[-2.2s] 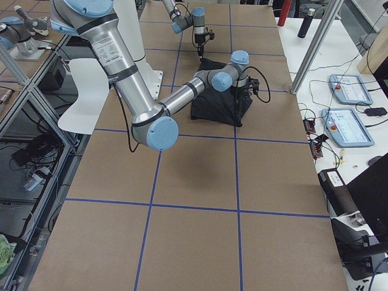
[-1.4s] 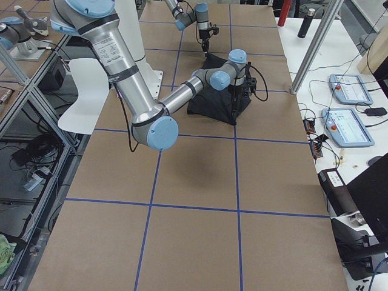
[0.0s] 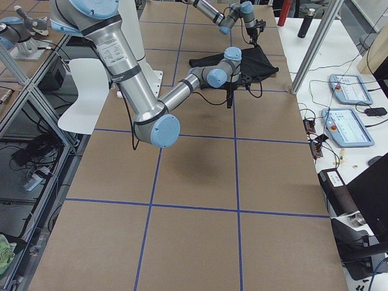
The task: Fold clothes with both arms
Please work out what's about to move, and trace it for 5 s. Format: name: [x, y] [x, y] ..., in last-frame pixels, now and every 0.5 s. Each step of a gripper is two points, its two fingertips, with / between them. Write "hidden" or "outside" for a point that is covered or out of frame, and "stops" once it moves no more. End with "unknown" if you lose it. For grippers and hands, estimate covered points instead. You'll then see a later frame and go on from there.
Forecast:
black garment: [235, 68] [234, 68] [233, 69] [233, 69] [233, 69] [233, 69] [232, 69] [231, 69] [226, 71] [222, 72] [222, 72]
robot's left gripper: [255, 47]/[255, 47] [258, 40]/[256, 44] [253, 34]/[248, 39] stops
robot's right gripper: [229, 96]/[229, 108] [228, 93]/[227, 104] [227, 85]/[225, 95] [222, 81]/[218, 92] [217, 81]/[213, 91] [216, 84]/[215, 87] [215, 85]/[215, 86] [212, 82]/[212, 83] [197, 79]/[197, 79] [197, 79]/[196, 82] [202, 75]/[200, 84]

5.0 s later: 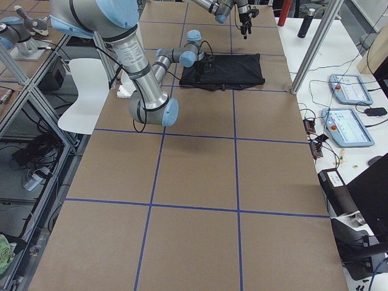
robot's right gripper: [202, 75]/[199, 84] [196, 71]/[197, 79] [188, 76]/[191, 81] [188, 80]/[190, 82] [188, 80]/[189, 81] [188, 80]/[188, 80] [183, 90]/[183, 90] [183, 89]/[184, 93] [195, 82]/[196, 90] [205, 82]/[207, 88] [208, 85]/[212, 91]

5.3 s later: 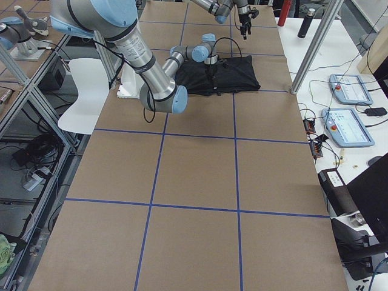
robot's left gripper: [249, 35]/[245, 40] [249, 35]/[245, 40] [249, 35]/[245, 39] [235, 40]/[233, 42] [209, 47]/[209, 48] [188, 54]/[190, 54] [179, 59]/[183, 59] [177, 61]/[181, 62] [176, 63]/[178, 63] stops
robot's right gripper: [210, 87]/[215, 92] [209, 94]/[214, 100] [207, 92]/[210, 99] [202, 86]/[201, 95] [193, 85]/[190, 95] [191, 83]/[186, 94] stops

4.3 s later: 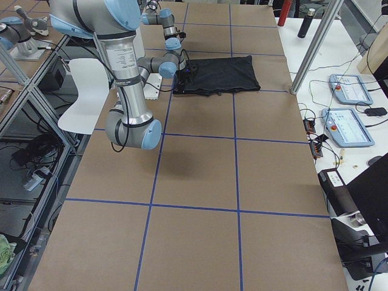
black garment: [216, 76] [216, 76] [216, 76] [216, 76] [216, 76] [216, 76] [216, 76] [212, 77] [208, 78] [205, 79] [204, 79]
robot's left gripper: [177, 63]/[178, 63] [177, 63]/[177, 63] [177, 63]/[177, 63] [177, 63]/[177, 63] [177, 63]/[177, 63] [177, 63]/[177, 63] [177, 63]/[177, 63] [177, 63]/[177, 63] [176, 62]/[176, 62] [170, 51]/[170, 51] [172, 43]/[172, 43]
robot's right gripper: [189, 83]/[185, 94] [189, 83]/[184, 94] [193, 84]/[189, 95] [195, 87]/[191, 97] [195, 88]/[192, 96] [195, 87]/[192, 94] [194, 87]/[192, 93] [192, 88]/[192, 88] [185, 84]/[185, 85] [175, 82]/[175, 83] [177, 77]/[177, 77]

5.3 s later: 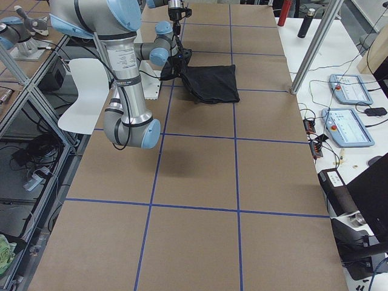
black garment: [203, 79] [208, 80] [213, 82] [217, 84] [220, 84] [223, 84] stops
robot's left gripper: [178, 43]/[178, 43] [193, 44]/[193, 44] [208, 49]/[208, 49] [221, 55]/[221, 55] [227, 59]/[227, 59] [229, 59]/[229, 59] [232, 57]/[233, 59] [233, 51]/[233, 56] stops
robot's right gripper: [181, 77]/[181, 78] [193, 77]/[193, 78] [205, 79]/[205, 79] [215, 84]/[215, 85] [223, 88]/[223, 89] [232, 93]/[232, 93] [238, 89]/[237, 92] [234, 70]/[231, 79] [213, 70]/[211, 77] [213, 80]/[213, 81] [222, 84]/[222, 84]

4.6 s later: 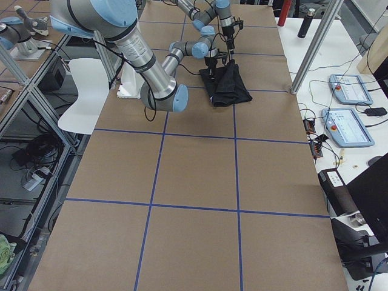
robot's left gripper: [233, 49]/[232, 54] [233, 49]/[232, 54] [231, 48]/[230, 53] [231, 48]/[230, 53] [230, 44]/[228, 49] [230, 32]/[226, 39] [231, 15]/[228, 22] outside/[226, 6] outside outside outside
robot's right gripper: [214, 81]/[214, 81] [224, 84]/[224, 84] [243, 88]/[243, 88] [251, 84]/[251, 84] [246, 87]/[246, 87] [240, 94]/[241, 100] [233, 117]/[238, 129] [224, 153]/[230, 168] [207, 182]/[212, 201] [198, 188]/[199, 209] [196, 189]/[198, 210]

